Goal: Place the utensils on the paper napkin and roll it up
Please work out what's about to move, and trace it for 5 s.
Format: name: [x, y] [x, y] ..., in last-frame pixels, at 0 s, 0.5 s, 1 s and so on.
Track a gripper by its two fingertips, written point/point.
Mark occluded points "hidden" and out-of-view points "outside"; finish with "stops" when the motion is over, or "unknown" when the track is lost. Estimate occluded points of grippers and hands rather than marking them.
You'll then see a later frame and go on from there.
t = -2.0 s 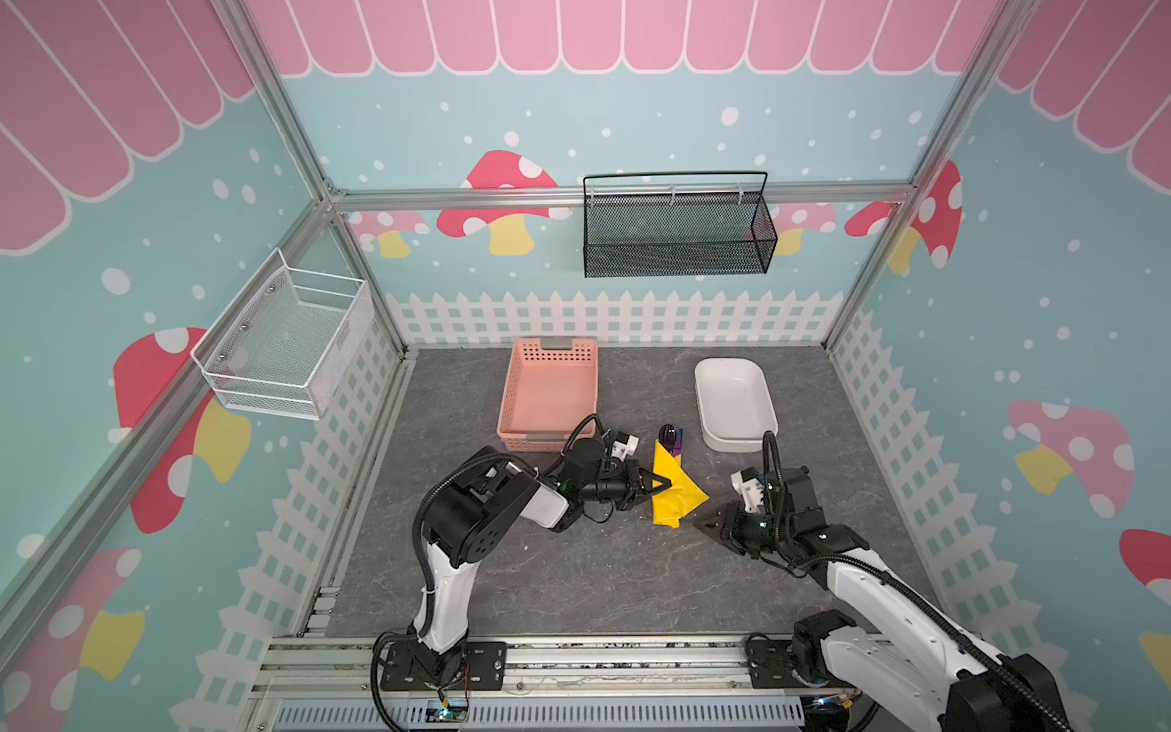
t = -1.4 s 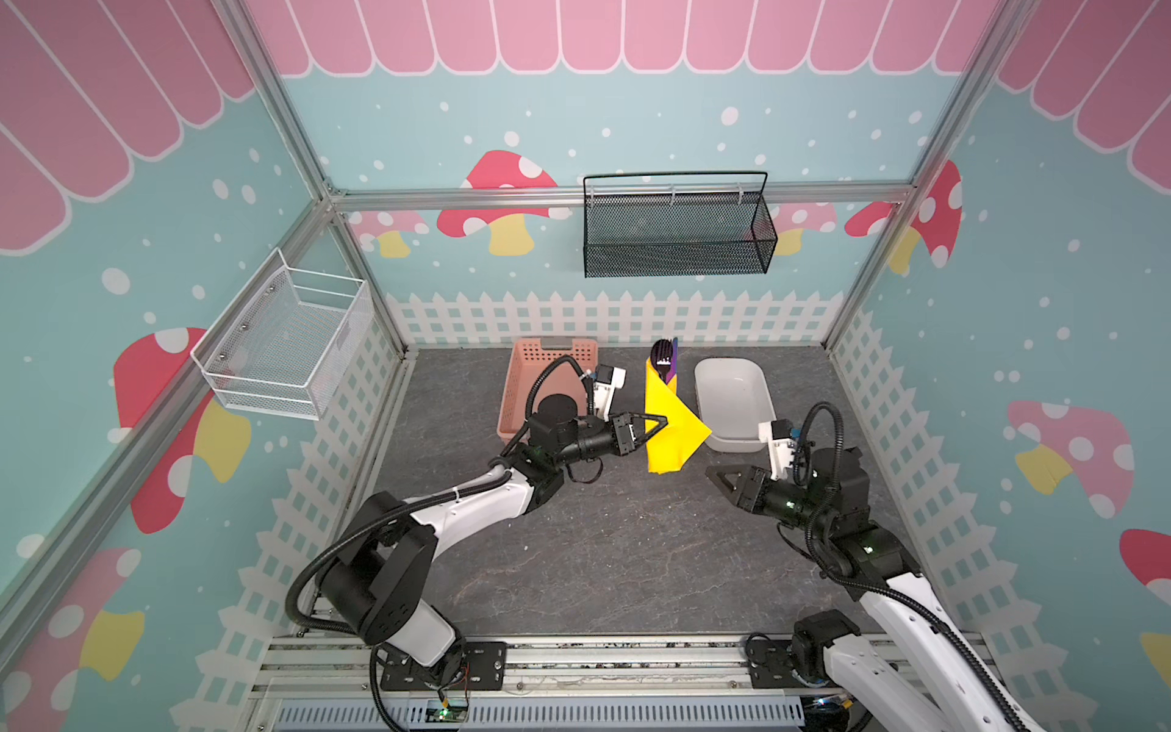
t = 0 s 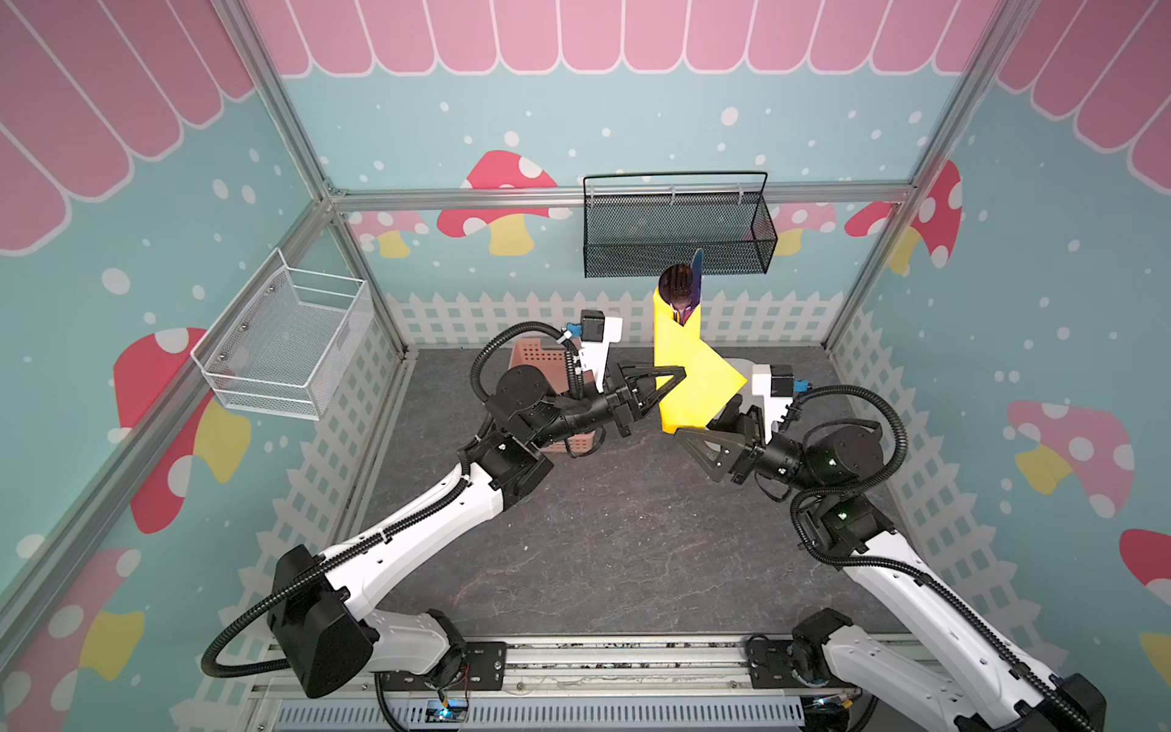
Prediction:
yellow paper napkin: [690, 371] [692, 371] [690, 370] [690, 375] [692, 375] [691, 379] [684, 385] [682, 389] [684, 391] [681, 394] [670, 389]
iridescent knife: [686, 340] [688, 340] [685, 337] [686, 342] [687, 342] [683, 347] [675, 356] [675, 359] [678, 360] [678, 364] [666, 358]
iridescent spoon: [675, 346] [675, 346] [673, 342] [666, 352] [665, 352] [661, 356] [654, 365] [655, 369] [658, 372] [659, 376] [649, 370]
iridescent fork: [677, 348] [677, 348] [675, 344] [677, 353] [671, 353] [665, 358] [658, 367] [658, 371] [660, 374] [661, 377] [651, 371]
robot's right gripper: [677, 429]/[682, 400] [676, 423]/[679, 399] [679, 416]/[678, 406] [679, 416]/[679, 413] [683, 420]/[683, 417] [682, 423]/[682, 420] [680, 433]/[679, 430] [678, 432]/[677, 428] [710, 417]/[710, 396] [722, 386]/[722, 385] [738, 383]/[745, 371]

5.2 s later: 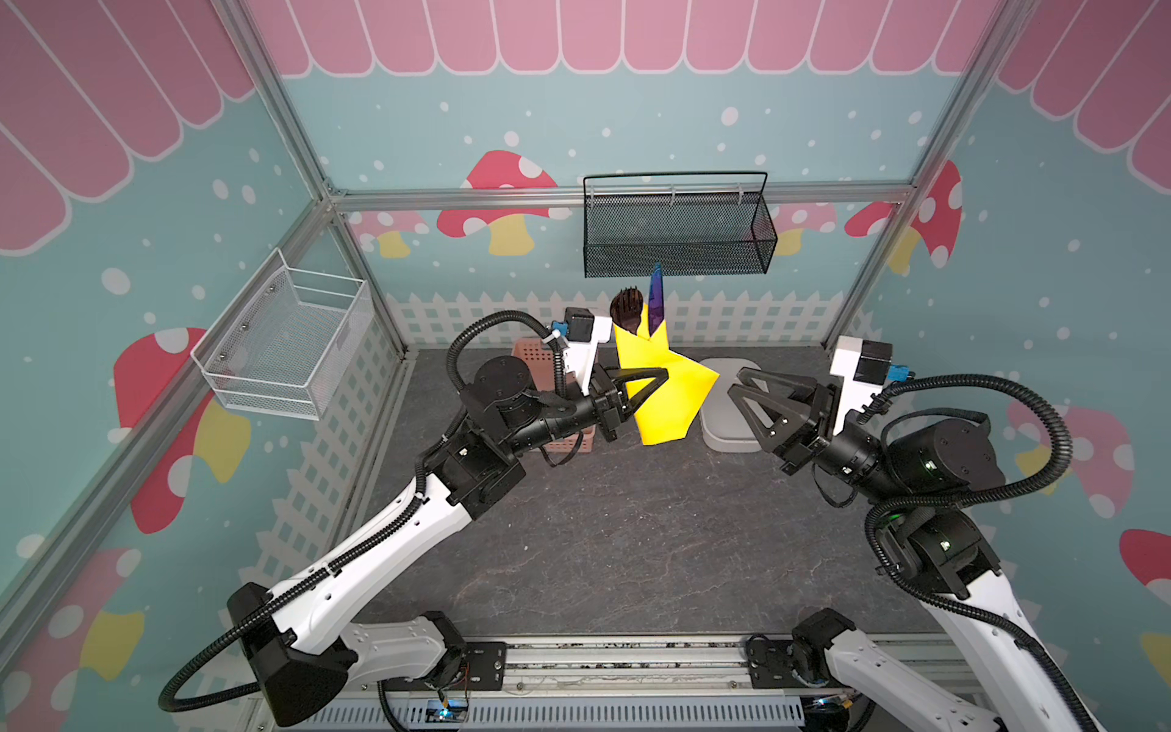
yellow paper napkin: [662, 384] [662, 382] [666, 386] [677, 387] [685, 388] [690, 386] [695, 386] [701, 390] [699, 399] stops
iridescent knife: [657, 351] [664, 355] [673, 359] [684, 359] [694, 359] [701, 359] [708, 361] [715, 367] [714, 375] stops
iridescent spoon: [640, 364] [646, 364] [657, 368] [668, 368] [676, 368] [682, 368] [686, 370] [691, 374] [690, 385] stops
iridescent fork: [642, 364] [648, 364] [659, 368] [669, 368] [678, 368] [684, 368] [688, 371] [693, 376] [692, 386] stops
robot's left gripper: [664, 371]/[666, 373] [671, 375]/[672, 376] [681, 379]/[682, 381] [691, 379]/[691, 381] [704, 382]/[705, 384] [710, 382]/[710, 383] [683, 382]/[687, 397] [702, 388]/[710, 418] [720, 394]/[725, 416] [722, 403]/[724, 411] [723, 408]/[723, 411]
robot's right gripper: [730, 385]/[737, 371] [688, 404]/[695, 389] [684, 412]/[691, 392] [681, 416]/[684, 396] [680, 421]/[679, 403] [679, 414]/[678, 409] [683, 412]/[683, 409] [687, 419]/[686, 414] [685, 428]/[684, 424] [686, 431]/[686, 426] [688, 437]/[687, 428]

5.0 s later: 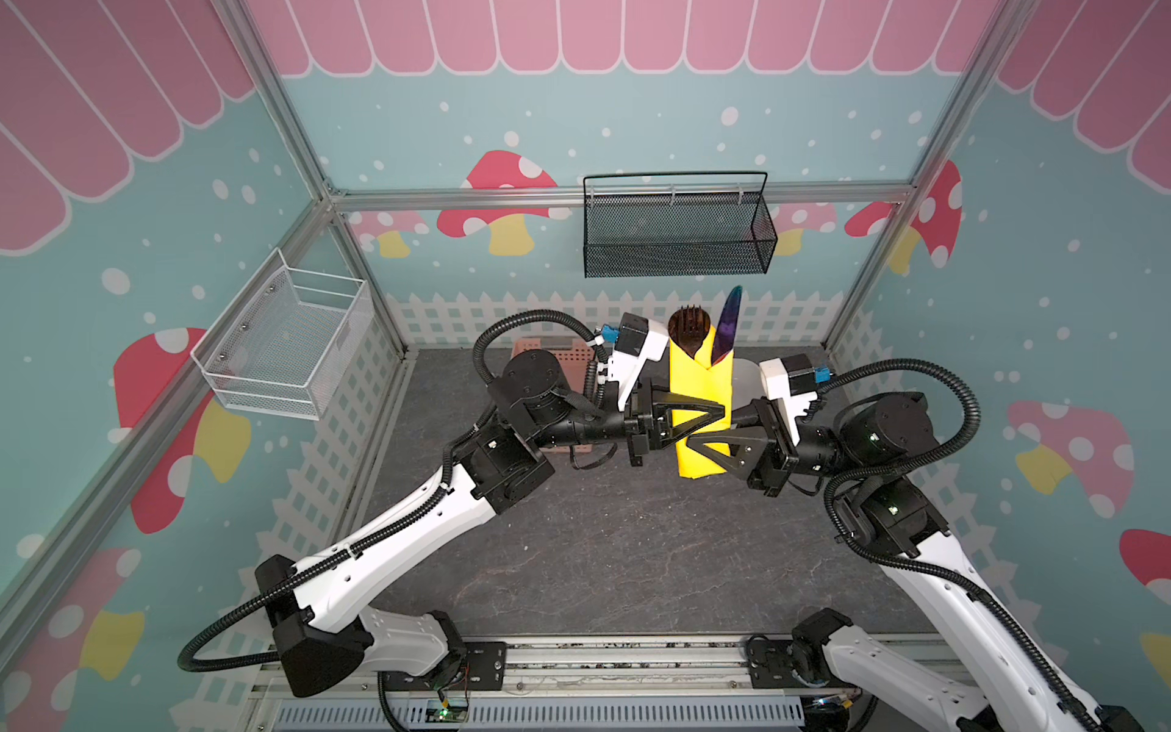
yellow paper napkin: [701, 406] [701, 406] [699, 405] [697, 400] [706, 395] [710, 393] [710, 393] [706, 393] [681, 385] [646, 382] [604, 386]
iridescent knife: [715, 379] [715, 381] [714, 379] [712, 377] [722, 374] [726, 373] [728, 372] [722, 370] [697, 362] [658, 362] [612, 371]
iridescent spoon: [692, 390] [692, 392] [690, 390] [688, 385] [695, 380] [699, 380] [699, 379] [696, 379] [673, 370] [640, 367] [601, 371]
iridescent fork: [693, 390] [693, 392] [692, 390] [690, 387] [697, 382] [700, 381] [701, 378] [698, 378] [675, 370] [642, 367] [602, 371]
robot's left gripper: [723, 408]/[723, 411] [723, 408]/[723, 411] [722, 407]/[723, 409] [719, 402]/[721, 409] [706, 406]/[710, 422] [707, 411]/[710, 421] [708, 413]/[709, 415] [705, 415]/[706, 417] [688, 400]/[689, 402] [641, 396]/[642, 397] [601, 396]/[602, 396]
robot's right gripper: [688, 437]/[687, 428] [691, 448]/[688, 430] [691, 452]/[687, 432] [688, 443]/[687, 439] [694, 438]/[693, 434] [694, 437]/[693, 432] [694, 436]/[694, 432] [696, 440]/[693, 420] [697, 437]/[700, 415] [702, 408]/[719, 396] [702, 414]/[721, 405]

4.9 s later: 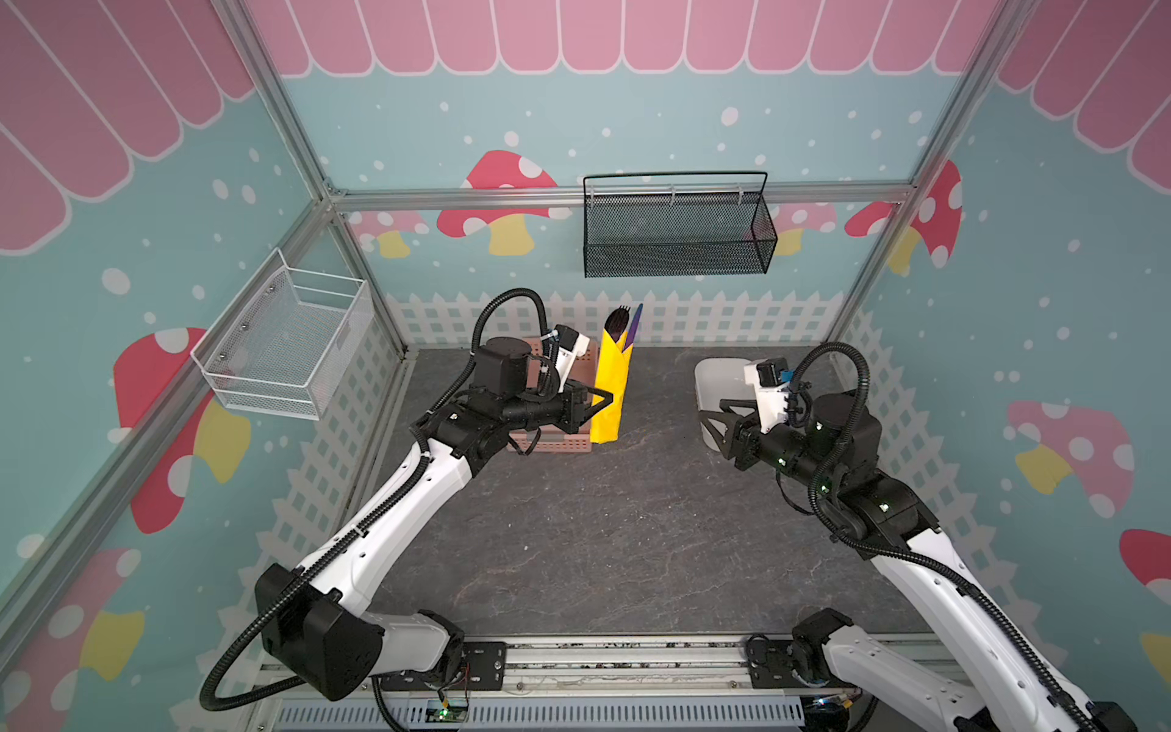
yellow paper napkin: [611, 386] [581, 385] [575, 390] [571, 395] [572, 401] stops
iridescent knife: [620, 371] [588, 373] [581, 381] [577, 389] [577, 393] stops
iridescent spoon: [608, 371] [579, 373] [575, 379] [571, 386] [571, 392] stops
iridescent fork: [609, 371] [581, 373] [575, 379] [571, 386] [571, 392] stops
robot's left gripper: [609, 397]/[610, 398] [577, 393]/[578, 393] [568, 392]/[569, 392] [572, 401]/[573, 400] [573, 413]/[574, 412] [569, 417]/[574, 414] [561, 414]/[573, 408] [545, 393]/[575, 378] [503, 390]/[543, 382] [451, 456]/[497, 448] [446, 438]/[490, 431]
robot's right gripper: [701, 412]/[720, 403] [706, 414]/[724, 406] [704, 417]/[722, 409] [701, 418]/[719, 410] [700, 419]/[718, 411] [699, 419]/[717, 411] [700, 418]/[719, 410] [711, 407]/[743, 399] [729, 417]/[777, 414] [775, 447]/[822, 457] [772, 439]/[820, 446]

